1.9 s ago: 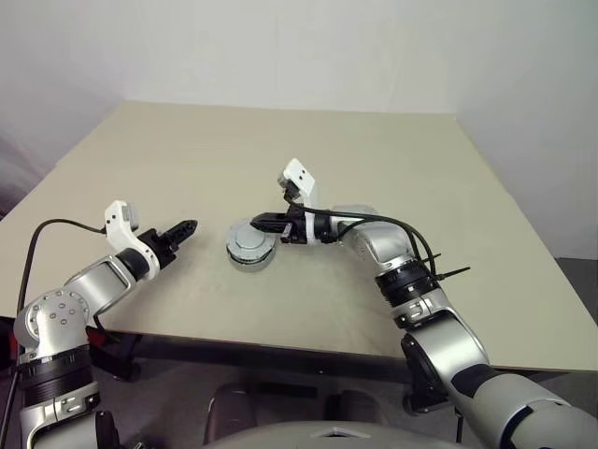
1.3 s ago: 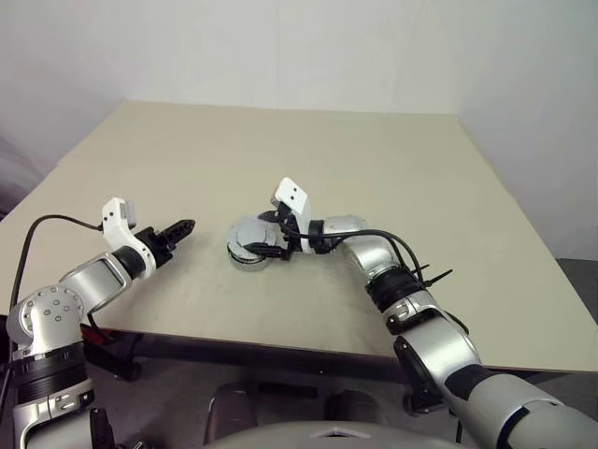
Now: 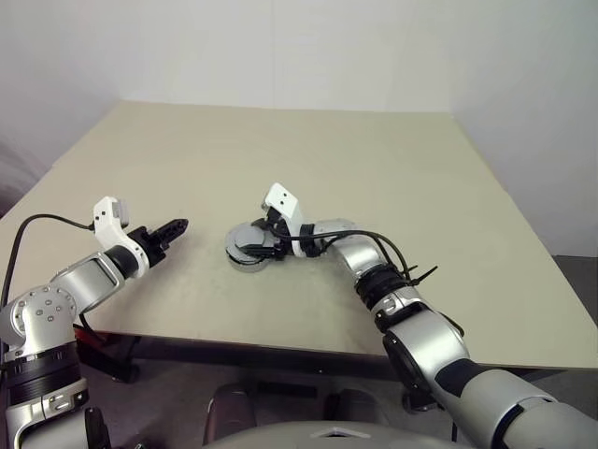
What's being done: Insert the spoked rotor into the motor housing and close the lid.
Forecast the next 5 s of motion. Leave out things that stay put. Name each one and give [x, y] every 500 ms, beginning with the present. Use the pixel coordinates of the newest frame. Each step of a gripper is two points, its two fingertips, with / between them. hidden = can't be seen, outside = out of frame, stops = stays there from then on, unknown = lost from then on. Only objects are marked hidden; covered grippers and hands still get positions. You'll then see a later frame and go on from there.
left gripper: [188, 221]/[185, 220] [188, 221]/[185, 220] [189, 222]/[186, 222] [191, 224]/[188, 223] [226, 221]/[224, 220] [245, 225]/[242, 224] [243, 235]/[240, 234] [240, 242]/[237, 241] [239, 242]/[236, 241] [238, 242]/[236, 241] [233, 245]/[231, 244]
right gripper: [238, 248]/[250, 224] [238, 252]/[249, 225] [238, 252]/[249, 225] [239, 253]/[249, 225] [242, 252]/[252, 225] [244, 252]/[253, 225] [245, 254]/[254, 225] [248, 257]/[259, 223] [269, 249]/[276, 231] [291, 241]/[294, 240] [273, 244]/[278, 249]

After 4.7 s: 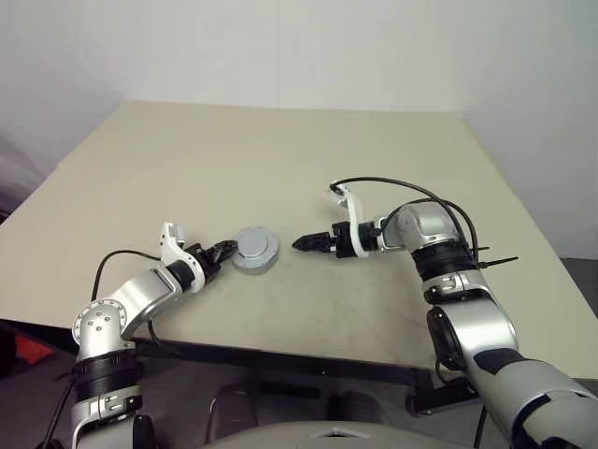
round gray lid: [255, 246] [248, 246] [243, 246] [240, 240] [233, 212] [226, 184] [224, 167] [223, 171] [223, 173] [223, 175] [222, 180]
gray motor housing: [255, 254] [249, 254] [244, 254] [242, 247] [235, 220] [229, 192] [226, 176] [226, 179] [226, 181] [225, 184] [224, 188]
left gripper: [238, 243]/[235, 242] [230, 246]/[228, 245] [224, 246]/[222, 246] [219, 242]/[217, 242] [202, 224]/[202, 226] [186, 207]/[186, 211] [178, 195]/[179, 205] [192, 185]/[195, 207] [203, 177]/[206, 202] [215, 170]/[217, 196] [216, 172]/[217, 197]
right gripper: [292, 245]/[293, 246] [261, 243]/[268, 251] [237, 239]/[249, 253] [232, 230]/[243, 247] [231, 202]/[240, 221] [230, 174]/[237, 196] [231, 156]/[237, 180] [231, 160]/[237, 182] [230, 162]/[237, 184] stops

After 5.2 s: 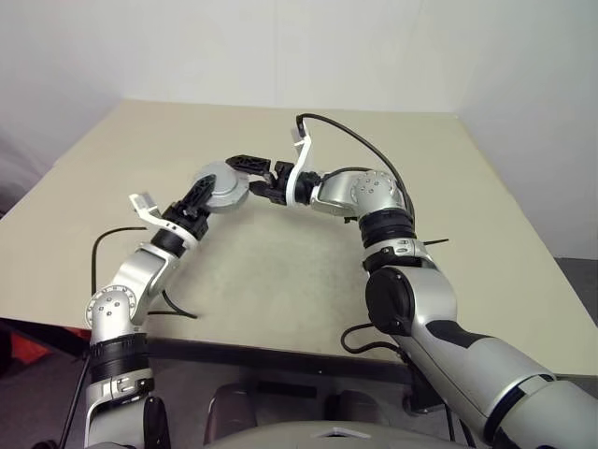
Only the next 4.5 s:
round gray lid: [221, 182] [182, 199] [143, 216] [136, 224] [144, 235] [153, 231] [153, 231] [152, 232] [149, 233] [147, 235]
gray motor housing: [222, 191] [184, 207] [145, 223] [138, 230] [147, 240] [155, 238] [155, 239] [154, 239] [151, 241] [149, 242]
left gripper: [215, 174]/[216, 199] [175, 191]/[178, 214] [136, 209]/[140, 229] [129, 216]/[136, 235] [145, 231]/[153, 248] [221, 223]/[212, 242] [243, 230]/[221, 234] [259, 234]/[234, 228] [260, 237]/[235, 229] [260, 239]/[235, 233]
right gripper: [225, 161]/[244, 184] [242, 161]/[259, 183] [258, 161]/[275, 182] [259, 162]/[276, 183] [260, 169]/[278, 189] [267, 181]/[278, 191] [309, 239]/[313, 217] [321, 255]/[323, 225] [317, 249]/[321, 220] [312, 245]/[319, 216]

